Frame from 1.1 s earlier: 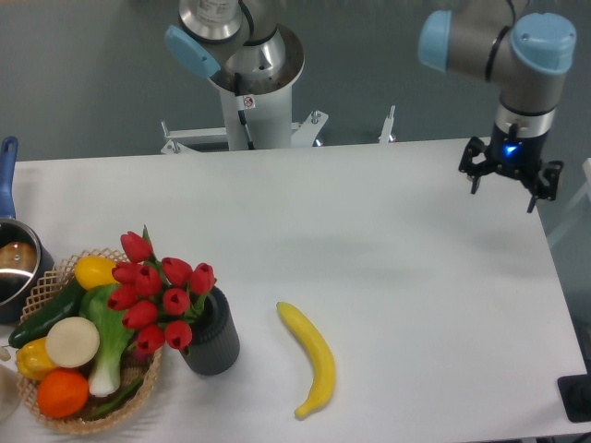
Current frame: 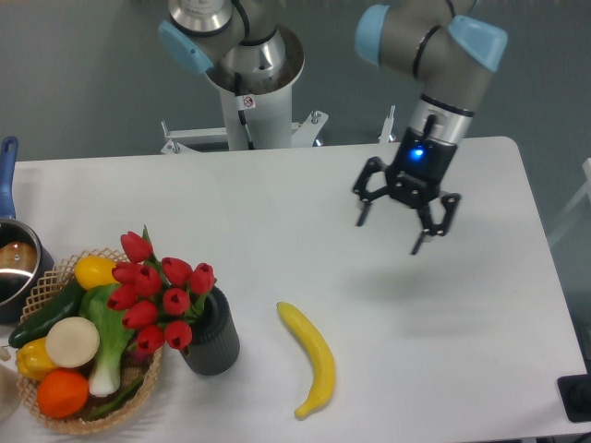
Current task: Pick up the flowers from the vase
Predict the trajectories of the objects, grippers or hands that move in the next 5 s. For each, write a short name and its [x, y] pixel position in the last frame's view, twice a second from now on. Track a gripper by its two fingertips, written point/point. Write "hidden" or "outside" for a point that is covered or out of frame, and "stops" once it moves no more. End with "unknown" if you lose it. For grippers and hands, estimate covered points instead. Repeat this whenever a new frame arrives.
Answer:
red tulip bouquet: [163, 295] [163, 295] [163, 295] [160, 295] [161, 301] [170, 305] [180, 292] [195, 275] [257, 259] [367, 241] [428, 231]
gripper: [411, 251]/[361, 225] [312, 273]/[267, 235] [229, 293]/[193, 247] [196, 315]/[166, 265] [173, 310]/[165, 295] [180, 302]/[180, 302] [182, 286]/[182, 286] [186, 271]/[186, 271] [206, 252]/[206, 252] [323, 229]/[323, 229] [440, 266]/[440, 266]

